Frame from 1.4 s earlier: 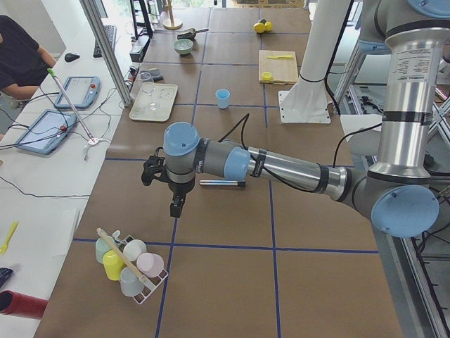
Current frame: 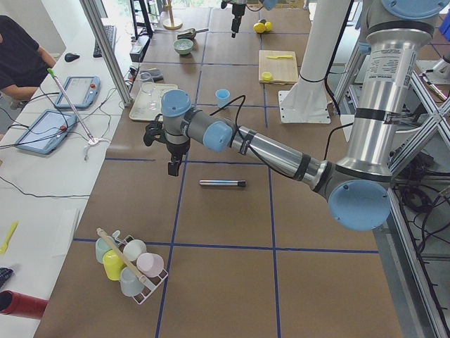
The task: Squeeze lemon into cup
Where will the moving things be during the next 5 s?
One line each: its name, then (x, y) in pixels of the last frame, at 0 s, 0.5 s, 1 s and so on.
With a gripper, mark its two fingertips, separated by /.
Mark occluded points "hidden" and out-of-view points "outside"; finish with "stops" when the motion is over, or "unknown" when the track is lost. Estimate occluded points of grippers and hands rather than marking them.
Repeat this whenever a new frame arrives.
robot's left gripper: (175, 175)/(183, 156) (180, 170)/(186, 151) (182, 175)/(188, 157) (185, 173)/(191, 155) stops
robot's right gripper: (232, 38)/(235, 33) (250, 57)/(251, 51) (263, 69)/(264, 63) (268, 78)/(268, 71) (269, 80)/(268, 72) (268, 80)/(267, 72) (267, 81)/(267, 74) (266, 82)/(266, 74) (265, 81)/(265, 75) stops

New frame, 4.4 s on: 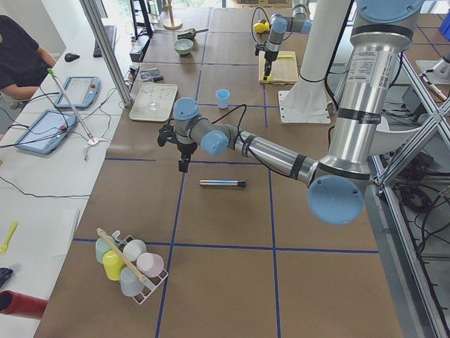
yellow lemon slice: (266, 75) (265, 73) (263, 72) (257, 71) (245, 72) (233, 73) (222, 81) (221, 84) (222, 86) (224, 88) hidden
robot's right gripper: (265, 81)/(264, 76) (263, 79)/(263, 75) (262, 76)/(262, 72) (257, 75)/(258, 71) (246, 75)/(247, 71) (227, 79)/(229, 75) (217, 87)/(220, 83) (216, 91)/(219, 86) (218, 92)/(220, 87) stops

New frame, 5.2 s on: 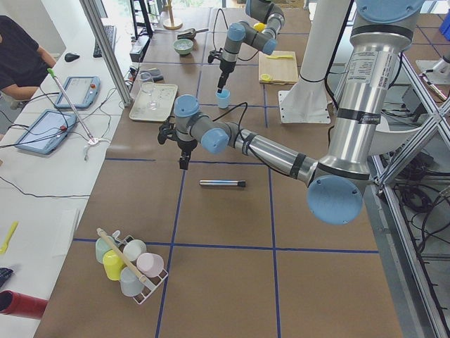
steel muddler with black tip: (222, 183) (222, 183) (222, 183) (222, 183) (222, 183) (222, 183) (222, 183) (222, 182) (222, 182) (204, 164) (192, 137)
robot's left gripper: (185, 169)/(190, 151) (192, 175)/(197, 158) (205, 184)/(209, 167) (212, 187)/(216, 171) (212, 189)/(216, 173) (213, 191)/(215, 175) (213, 192)/(216, 176) (214, 189)/(216, 180) (214, 183)/(215, 178) (199, 165)/(200, 161) (172, 145)/(174, 142)
robot's right gripper: (220, 94)/(223, 87) (217, 85)/(221, 77) (211, 64)/(214, 57) (204, 40)/(205, 33) (203, 21)/(203, 14) (204, 18)/(203, 11) (204, 17)/(204, 10) (205, 17)/(204, 10) (206, 15)/(206, 9) (212, 12)/(211, 6) (220, 9)/(220, 3)

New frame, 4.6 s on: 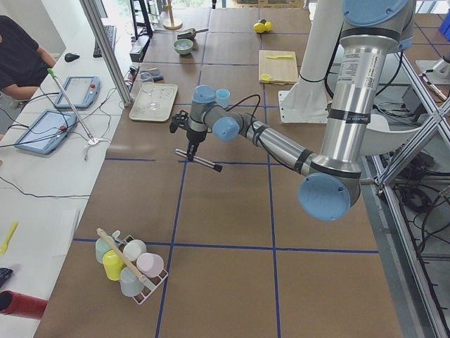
steel muddler with black tip: (199, 160) (190, 132) (181, 104) (176, 78) (191, 62) (205, 60) (217, 63) (224, 67) (223, 69) (221, 72) (221, 73)
robot's left gripper: (193, 162)/(194, 157) (170, 138)/(172, 135) (165, 98)/(168, 95) (168, 74)/(171, 70) (185, 57)/(188, 52) (198, 56)/(201, 51) (218, 65)/(220, 60) (221, 61)/(223, 57) (221, 65)/(222, 61) (218, 68)/(220, 65) (218, 70)/(219, 66)
robot's right gripper: (213, 11)/(213, 5) (221, 9)/(221, 3) (225, 6)/(225, 0) (226, 5)/outside (220, 3)/outside stops

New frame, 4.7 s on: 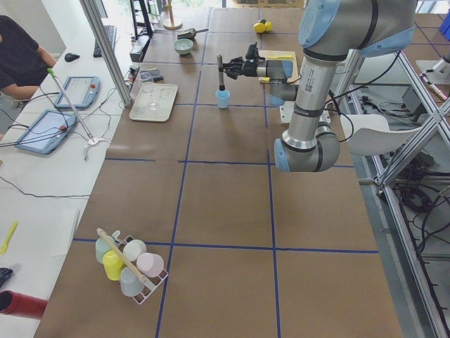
steel muddler with black tip: (221, 73) (220, 73) (220, 73) (220, 77) (219, 80) (219, 82) (219, 84) (219, 74) (220, 58) (218, 49) (211, 51)
robot's left gripper: (218, 70)/(219, 66) (218, 68)/(220, 65) (217, 68)/(219, 65) (216, 73)/(218, 70) (216, 76)/(218, 73) (216, 79)/(218, 76) (216, 81)/(218, 78) (216, 74)/(218, 72) (218, 55)/(220, 53) (216, 38)/(219, 36) (206, 43)/(210, 42)

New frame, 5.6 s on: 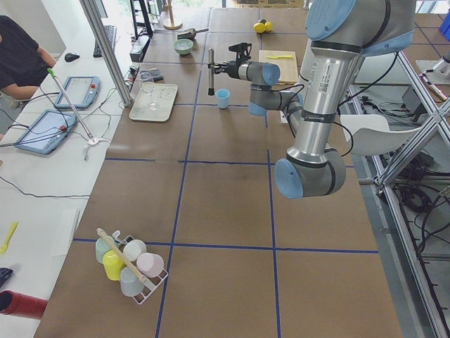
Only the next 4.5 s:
steel muddler with black tip: (211, 73) (209, 94) (208, 115) (208, 134) (212, 149) (216, 164) (220, 172) (224, 174) stops
robot's left gripper: (208, 67)/(212, 66) (212, 85)/(216, 84) (199, 105)/(204, 103) (199, 134)/(204, 131) (205, 158)/(208, 153) (208, 172)/(210, 167) (212, 174)/(213, 169) (215, 177)/(216, 172) (215, 178)/(216, 173) (215, 181)/(216, 177)

